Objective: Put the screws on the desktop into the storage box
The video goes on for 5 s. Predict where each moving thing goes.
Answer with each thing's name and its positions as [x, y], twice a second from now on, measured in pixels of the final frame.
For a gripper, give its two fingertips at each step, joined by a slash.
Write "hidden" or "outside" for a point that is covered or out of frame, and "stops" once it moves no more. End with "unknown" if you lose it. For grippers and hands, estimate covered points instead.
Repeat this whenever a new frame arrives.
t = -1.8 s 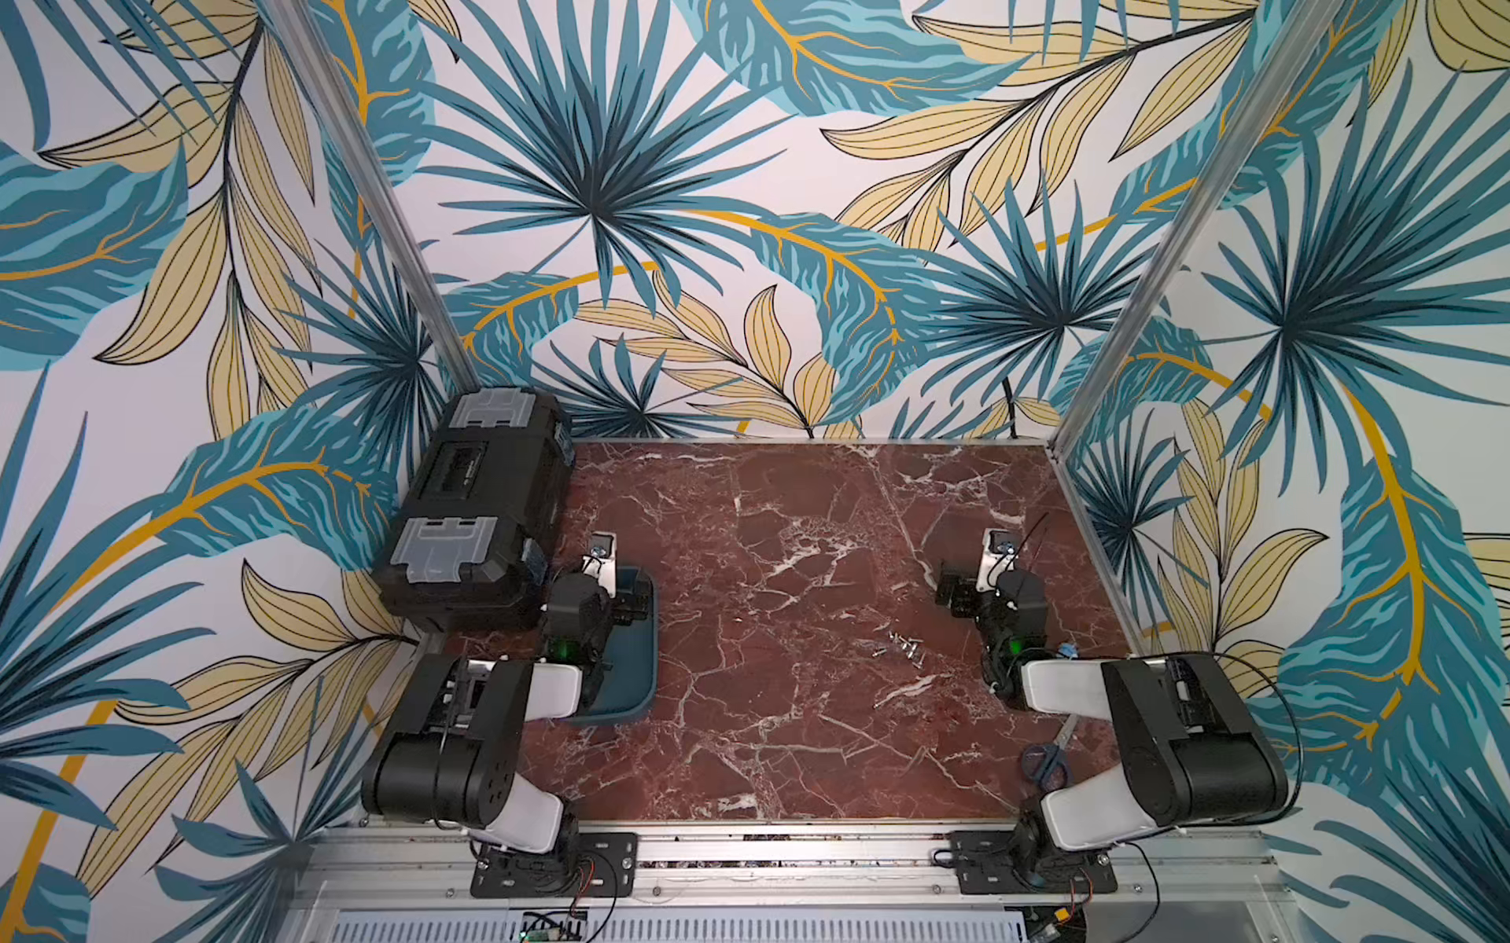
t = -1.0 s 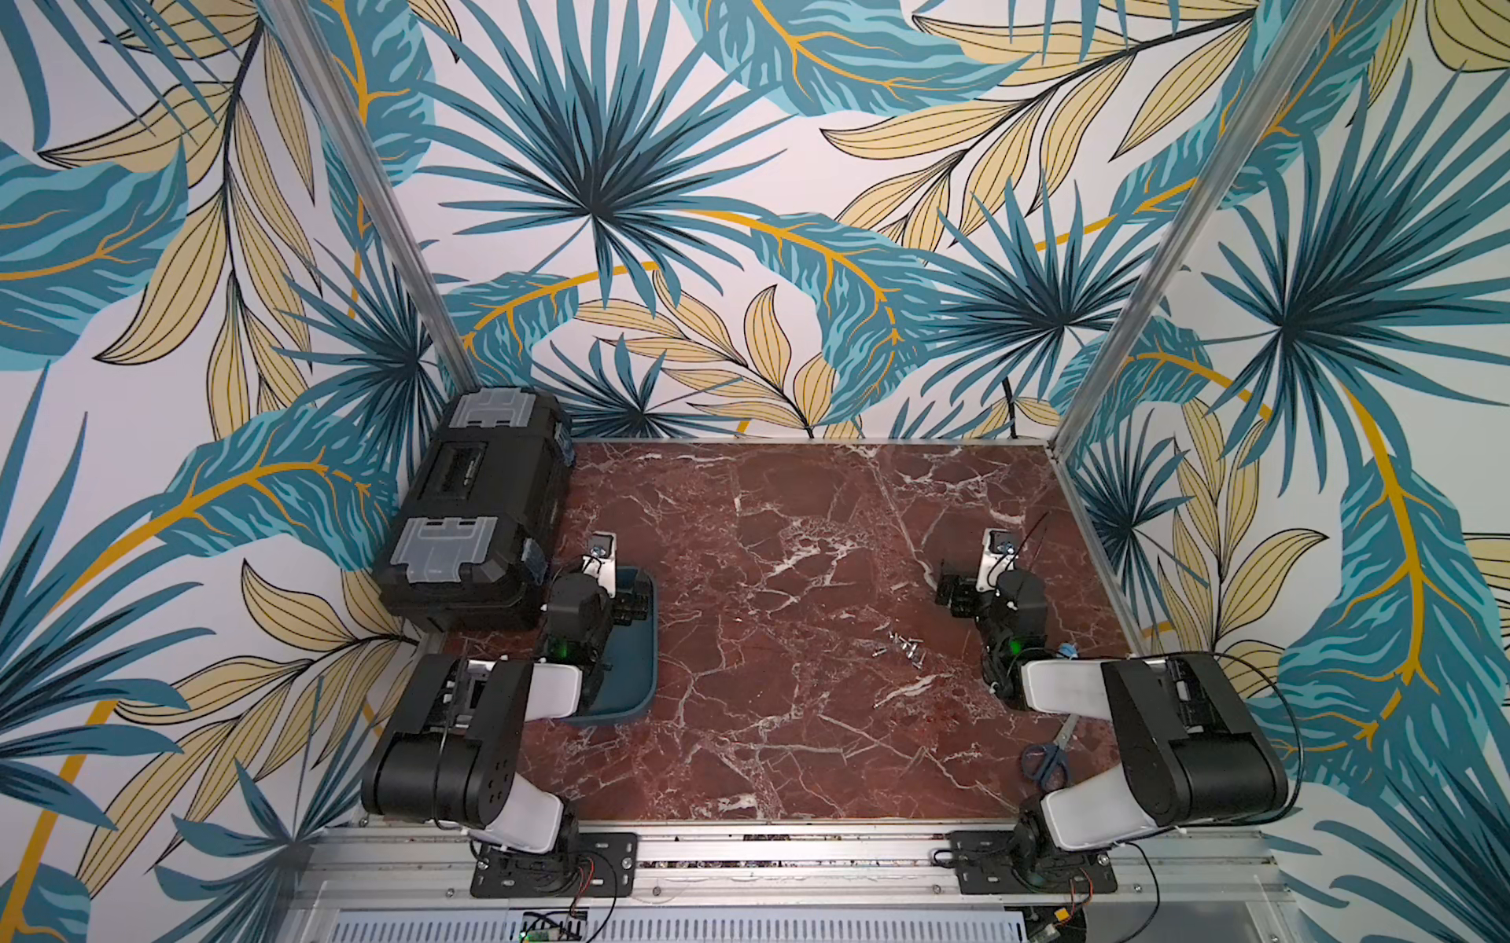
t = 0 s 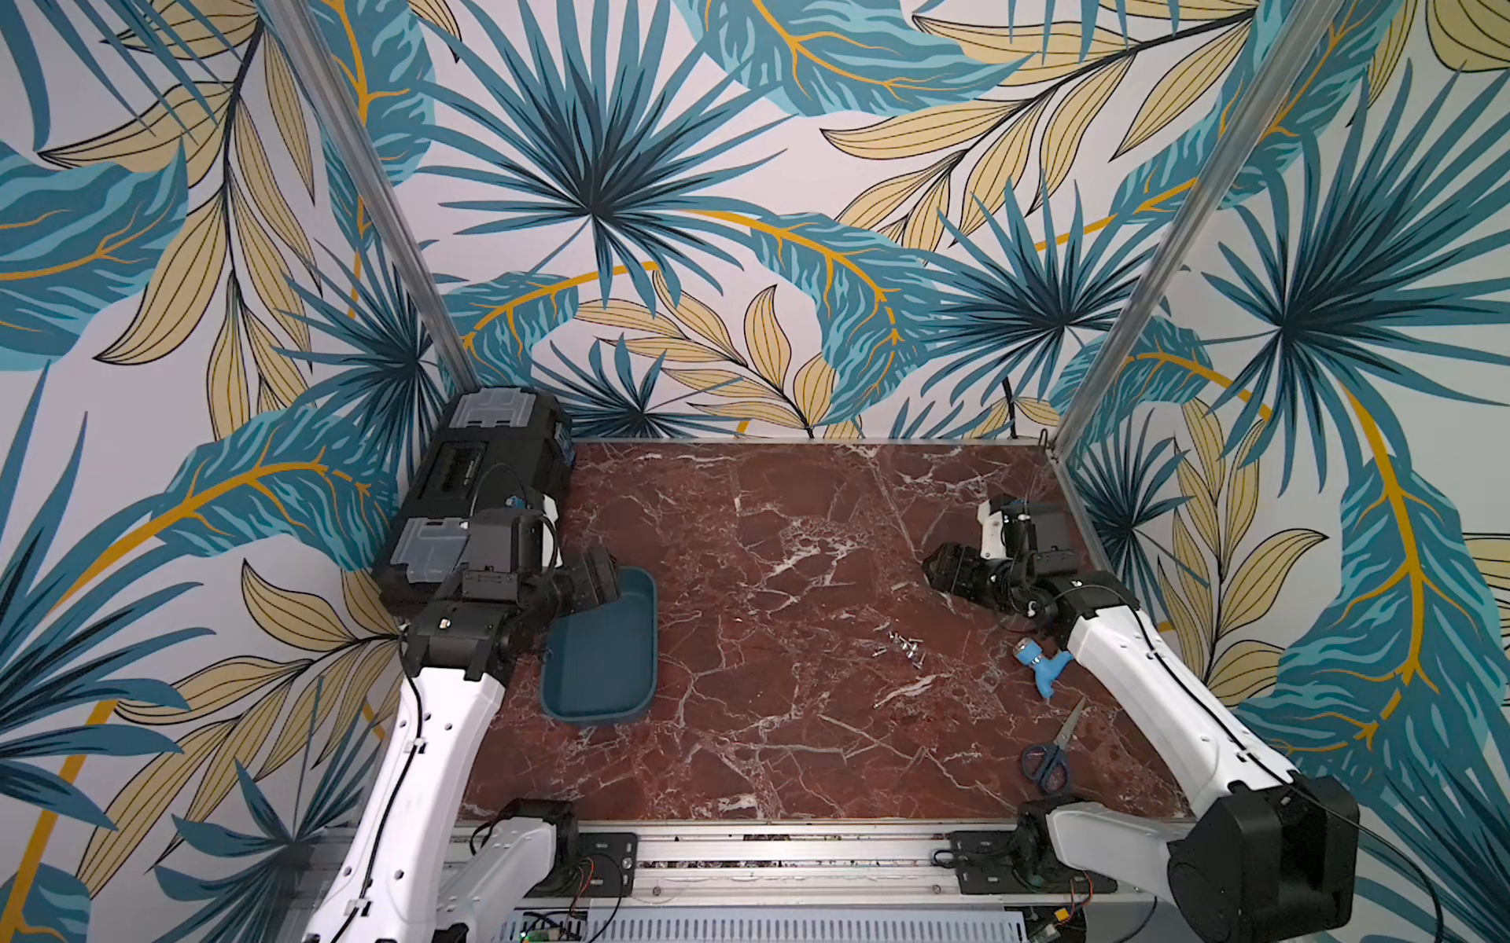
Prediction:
left gripper: [611, 559]/[616, 594] [613, 611]/[616, 651] [616, 608]/[618, 651] [616, 608]/[618, 651] [616, 608]/[618, 651] [616, 608]/[618, 651] [616, 608]/[618, 651] [615, 608]/[618, 651] [614, 608]/[617, 651] [648, 620]/[645, 662] [778, 638]/[765, 672]
right gripper: [930, 556]/[927, 580] [892, 627]/[887, 653] [859, 660]/[859, 688] [861, 674]/[866, 695] [864, 681]/[871, 700] [858, 675]/[863, 696] [821, 660]/[824, 684] [678, 621]/[683, 646] [638, 622]/[646, 646] [788, 611]/[791, 638] [917, 631]/[914, 656]

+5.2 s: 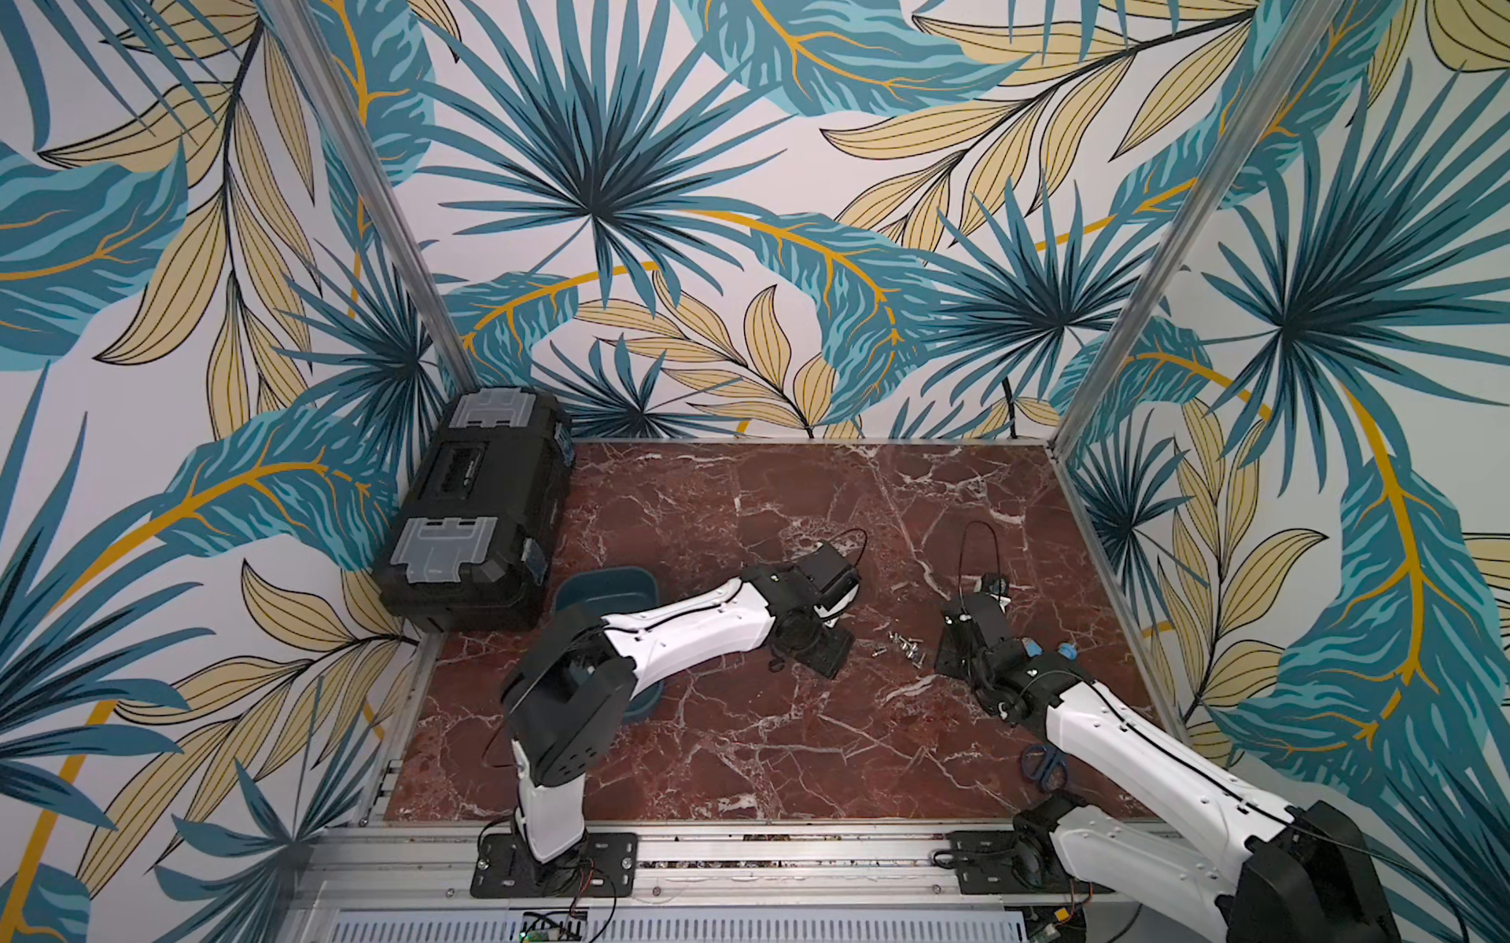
teal storage box: [604, 644] [604, 644] [604, 644] [604, 644] [604, 644] [604, 644] [604, 644] [610, 643] [627, 641] [644, 639] [644, 639]
small silver screw: [897, 641] [897, 641] hidden hidden hidden hidden hidden hidden hidden hidden [684, 629]
left gripper: [849, 646]/[833, 674] [873, 648]/[854, 674] [891, 654]/[872, 676] [900, 657]/[879, 678] [901, 658]/[880, 679] [892, 662]/[871, 684] [837, 647]/[818, 671] [682, 597]/[675, 624] [684, 611]/[676, 631] [687, 625]/[677, 639] [654, 589]/[651, 632]

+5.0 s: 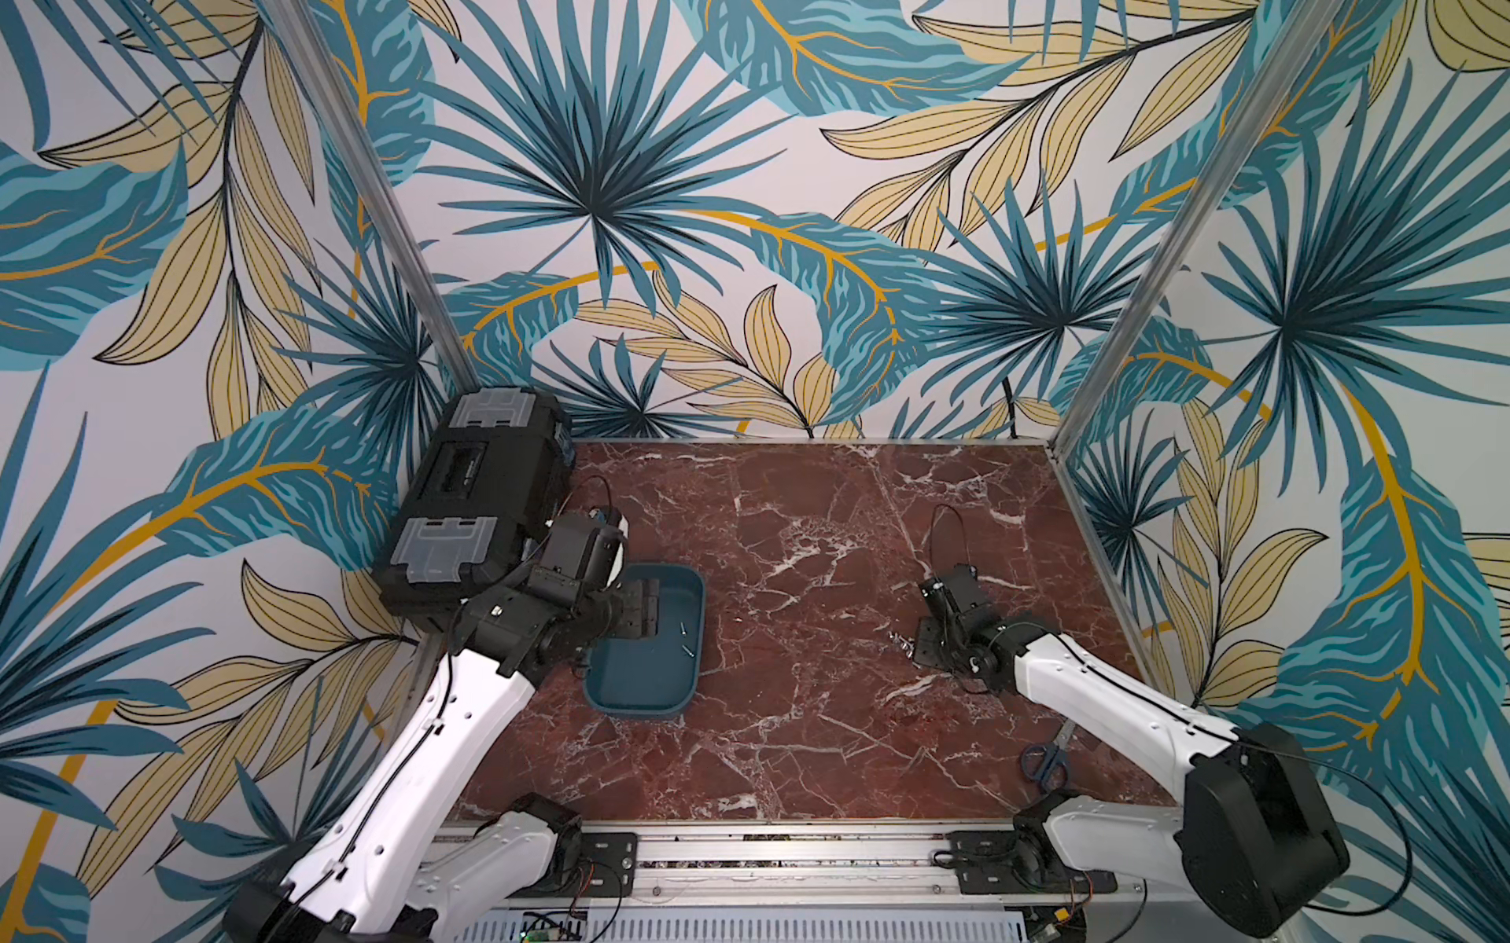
right gripper: [920, 634]/[918, 660] [912, 636]/[910, 662] [903, 637]/[902, 663] [894, 639]/[894, 665] [898, 634]/[898, 660] [896, 635]/[898, 659] [893, 638]/[897, 660] [890, 639]/[895, 660] [890, 637]/[894, 658] [847, 631]/[854, 652] [776, 628]/[786, 647]

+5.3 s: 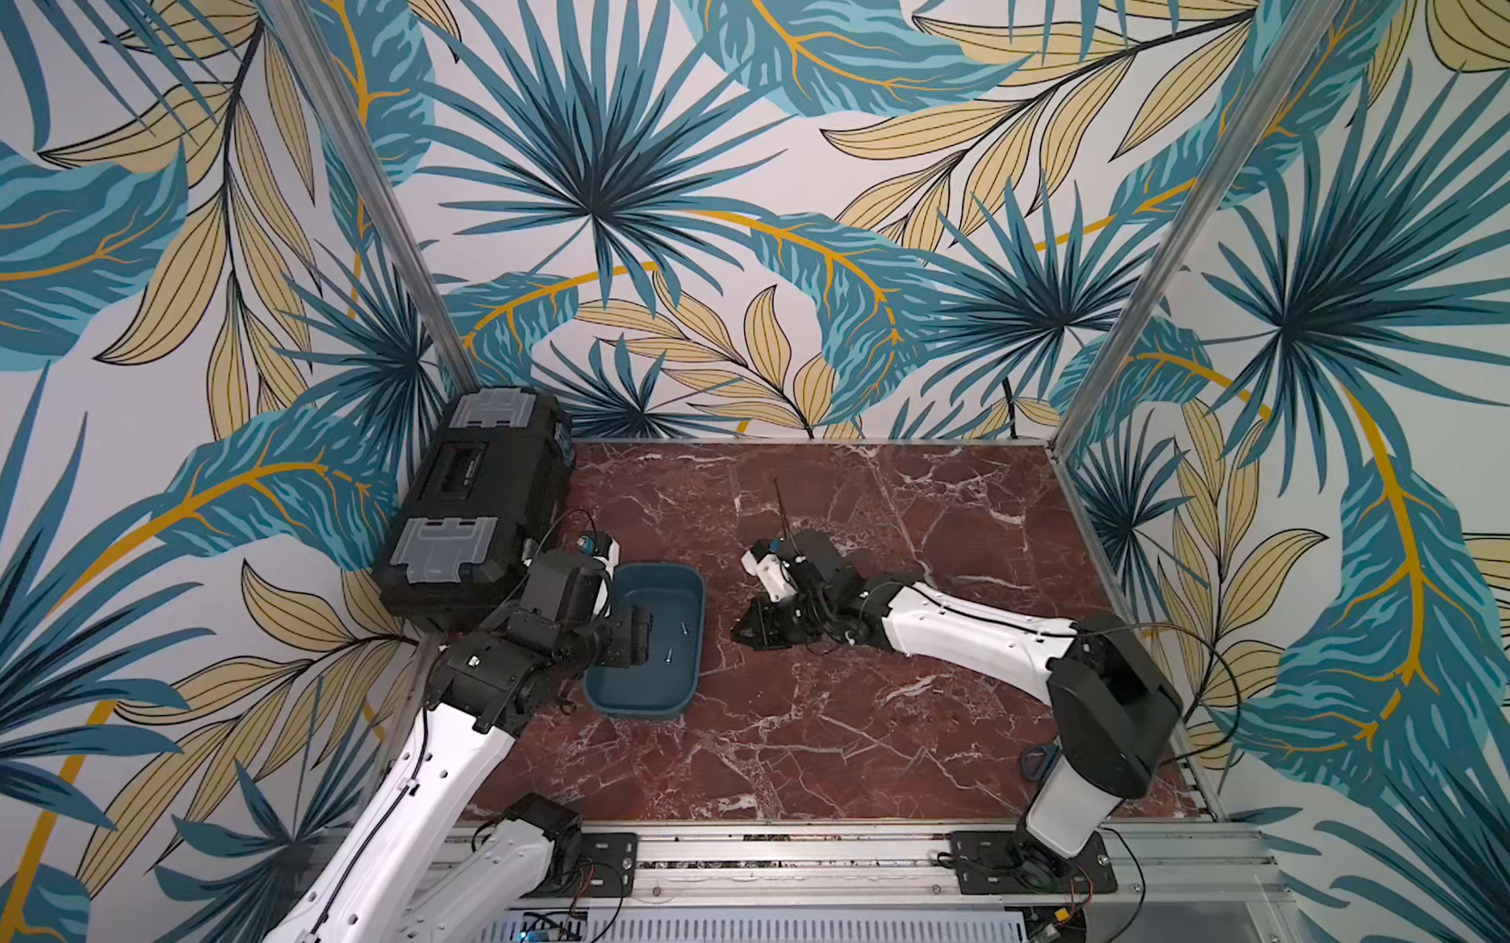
left gripper: [646, 615]/[644, 660] [646, 615]/[644, 660] [661, 618]/[654, 662] [762, 631]/[750, 666] [864, 643]/[847, 669] [890, 646]/[872, 670] [897, 646]/[879, 668] [901, 649]/[882, 671] [903, 653]/[884, 675] [882, 647]/[865, 670] [788, 607]/[777, 638]
right gripper: [734, 627]/[746, 644] [663, 622]/[675, 639] [746, 601]/[760, 622] [839, 623]/[844, 645] [932, 644]/[929, 667] [949, 648]/[944, 672] stops

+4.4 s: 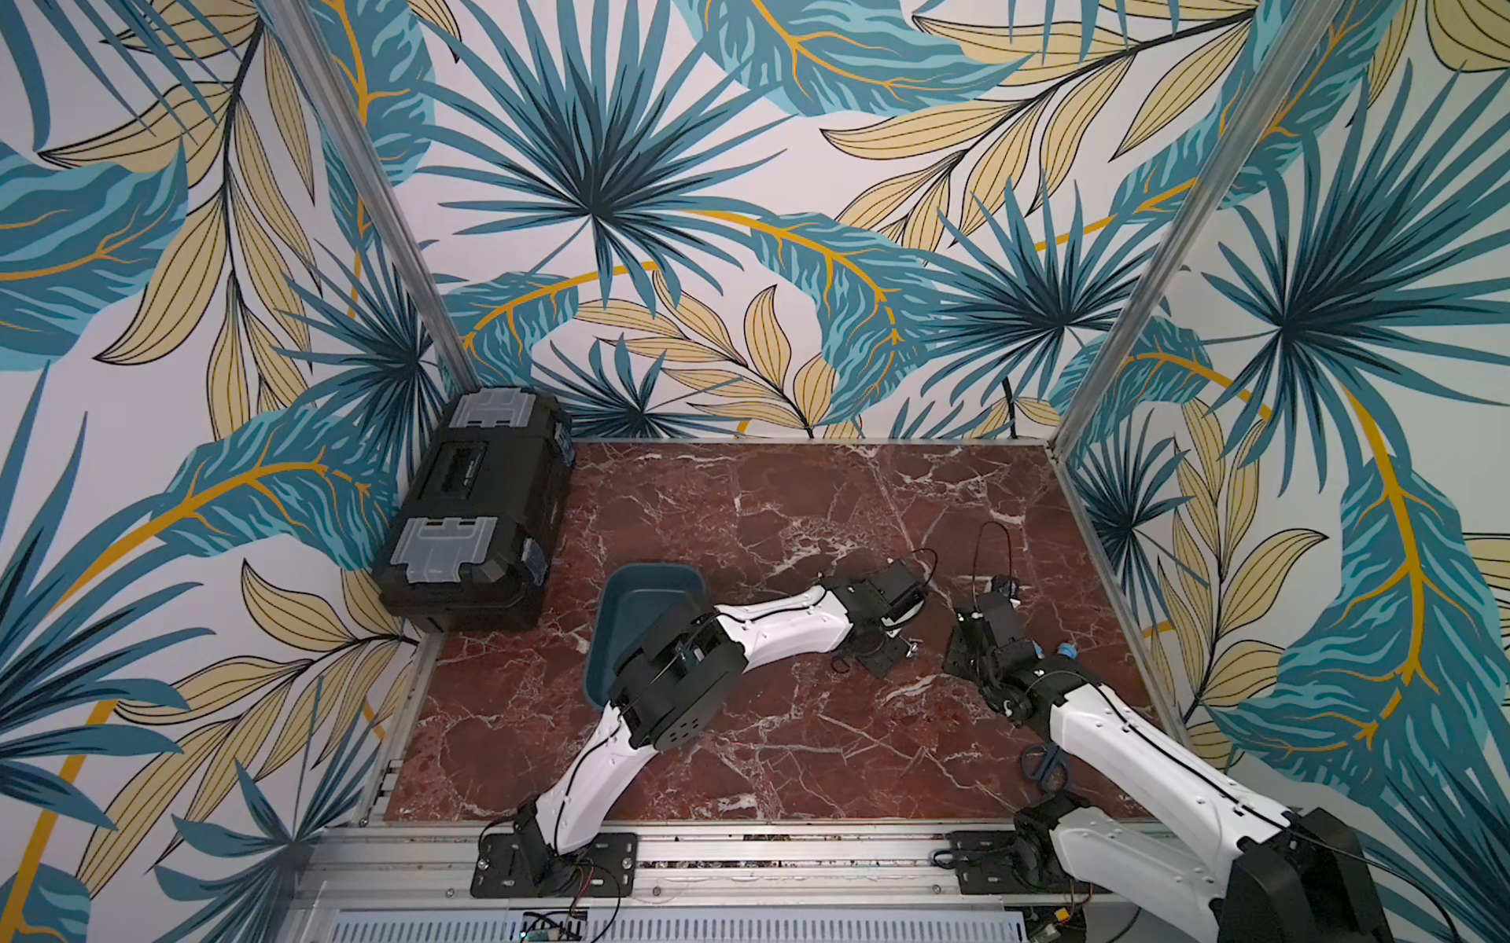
left gripper: [901, 655]/[882, 677] [807, 615]/[795, 645] [714, 606]/[705, 635] [679, 610]/[672, 647] [665, 615]/[659, 661] [664, 618]/[658, 663] [663, 618]/[658, 662] [663, 618]/[658, 662] [657, 616]/[653, 661] [650, 615]/[647, 660] [705, 629]/[698, 670]
right gripper: [948, 648]/[944, 672] [948, 648]/[944, 672] [948, 648]/[944, 672] [941, 650]/[936, 674] [930, 658]/[927, 684] [917, 668]/[916, 692] [911, 666]/[911, 691] [908, 660]/[907, 686] [785, 623]/[796, 643] [683, 627]/[696, 644] [786, 634]/[790, 654]

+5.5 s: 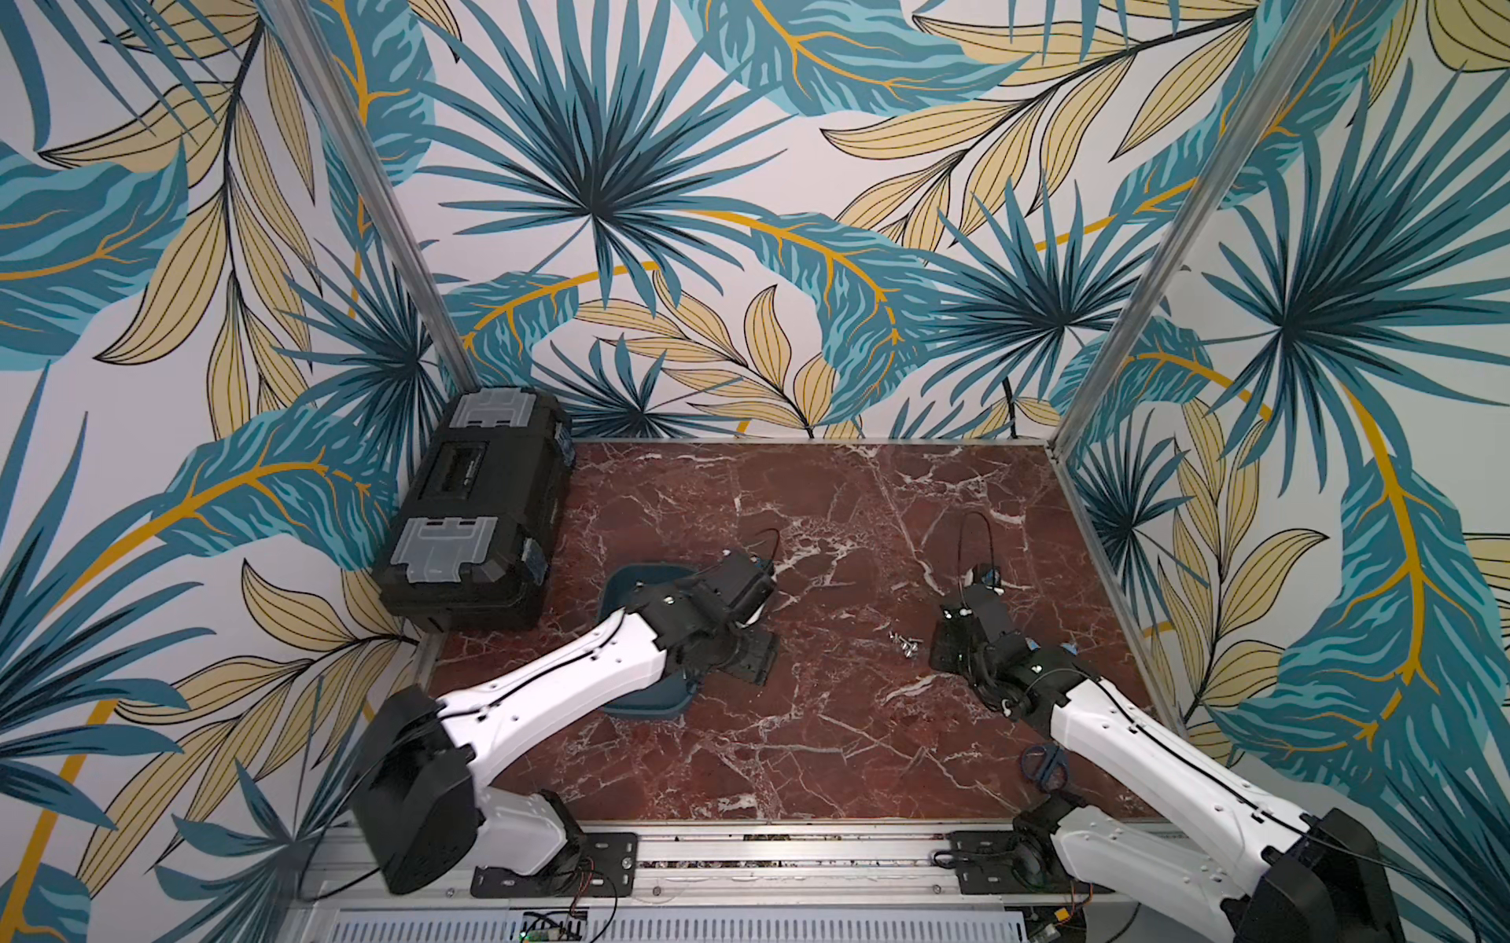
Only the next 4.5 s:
left gripper: [776, 646]/[762, 681] [833, 631]/[820, 662] [890, 616]/[878, 643] [905, 613]/[893, 639] [910, 619]/[897, 644] [913, 625]/[899, 648] [914, 625]/[899, 648] stops

